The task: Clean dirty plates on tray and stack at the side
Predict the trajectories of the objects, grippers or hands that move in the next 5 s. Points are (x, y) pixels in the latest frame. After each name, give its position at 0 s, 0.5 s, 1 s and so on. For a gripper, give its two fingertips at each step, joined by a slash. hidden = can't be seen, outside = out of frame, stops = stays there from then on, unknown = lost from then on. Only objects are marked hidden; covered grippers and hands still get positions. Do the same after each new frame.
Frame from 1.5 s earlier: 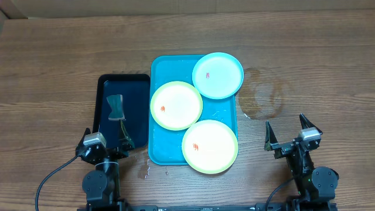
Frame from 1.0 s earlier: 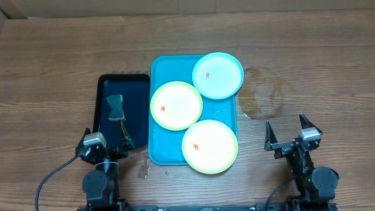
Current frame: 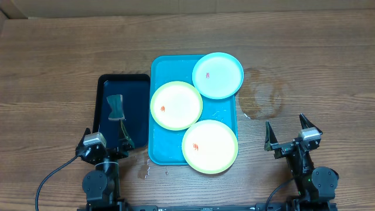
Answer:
robot's left gripper: (90, 129)/(119, 121) (90, 129)/(119, 121) (90, 129)/(119, 121) (90, 129)/(119, 121) (90, 129)/(119, 121) (89, 129)/(119, 121) (98, 127)/(127, 122) (103, 126)/(131, 122) (103, 126)/(131, 122) (103, 126)/(131, 122) (110, 125)/(137, 124)
robot's right gripper: (267, 122)/(299, 114) (267, 122)/(299, 114) (267, 122)/(299, 114) (267, 122)/(299, 114) (267, 122)/(299, 114) (267, 122)/(299, 114) (267, 122)/(299, 114) (267, 122)/(299, 114) (267, 122)/(299, 114) (267, 122)/(299, 114) (253, 130)/(282, 114)

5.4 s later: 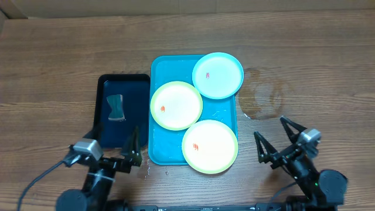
robot's left gripper: (102, 124)/(133, 127) (97, 117)/(132, 117) (107, 106)/(136, 101) (129, 119)/(129, 119) (129, 121)/(129, 121) (121, 119)/(133, 115) (115, 117)/(130, 112) (114, 115)/(131, 109) stops
robot's right gripper: (255, 130)/(281, 116) (267, 100)/(297, 93) (241, 73)/(257, 81) (226, 98)/(226, 98) (208, 96)/(221, 99) (212, 100)/(226, 103) (214, 107)/(228, 110) (214, 108)/(232, 112) (210, 107)/(235, 113) (214, 107)/(231, 111) (203, 105)/(217, 107)

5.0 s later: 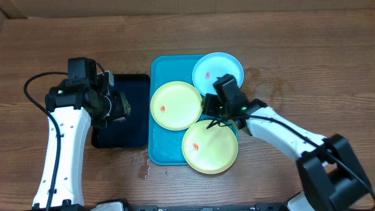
green sponge: (116, 107) (116, 107) (116, 107) (116, 107) (116, 107) (116, 107) (116, 107) (119, 107) (123, 97) (132, 94) (153, 94)
robot's left gripper: (114, 114)/(128, 108) (115, 115)/(129, 110) (117, 110)/(130, 107) (115, 107)/(127, 104) (106, 110)/(117, 107) (111, 108)/(118, 106) (114, 110)/(121, 108) (120, 107)/(120, 107) (122, 94)/(122, 94) (132, 93)/(132, 93) (151, 93)/(151, 93)
robot's right gripper: (203, 105)/(217, 107) (203, 108)/(208, 108) (203, 107)/(208, 108) (203, 107)/(208, 108) (203, 107)/(209, 108) (203, 107)/(209, 108) (203, 107)/(209, 108) (204, 108)/(207, 108) stops

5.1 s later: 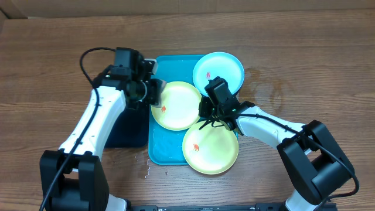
green sponge: (158, 94) (162, 95) (166, 97) (163, 100) (162, 106) (163, 110) (176, 101) (169, 95) (167, 103) (175, 89) (166, 106)
robot's left gripper: (157, 94)/(158, 94) (165, 93)/(165, 93) (164, 97)/(164, 97) (163, 100)/(163, 100) (161, 106)/(161, 106) (163, 110)/(163, 110) (175, 101)/(175, 101) (166, 96)/(167, 96) (173, 107)/(173, 107) (175, 89)/(175, 89) (167, 106)/(167, 106)

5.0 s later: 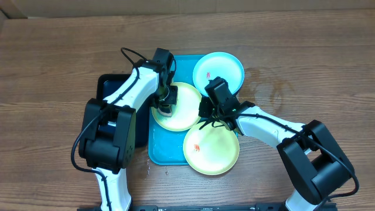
green sponge: (166, 106) (182, 102) (171, 105) (167, 105) (168, 103) (168, 105) (177, 107) (175, 106) (174, 109) (181, 103) (182, 97)
robot's left gripper: (167, 106)/(167, 106) (181, 101)/(181, 101) (168, 97)/(168, 97) (181, 109)/(181, 109) (177, 97)/(177, 97) (168, 107)/(168, 107) (186, 107)/(186, 107) (173, 104)/(173, 104) (172, 108)/(172, 108) (185, 108)/(186, 108) (172, 98)/(172, 98)

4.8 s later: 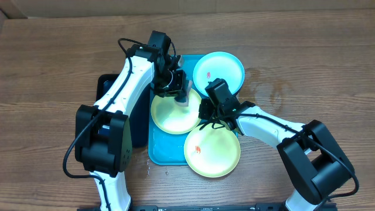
green sponge: (185, 94) (179, 103) (179, 110) (170, 108) (177, 110) (158, 104) (126, 110) (127, 119) stops
robot's left gripper: (183, 95)/(183, 95) (165, 109)/(165, 109) (183, 111)/(183, 111) (170, 106)/(170, 106) (174, 110)/(174, 110) (168, 94)/(168, 94) (126, 108)/(127, 108) (121, 121)/(134, 117) (118, 101)/(134, 96) (95, 92)/(129, 85) (98, 97)/(130, 89)

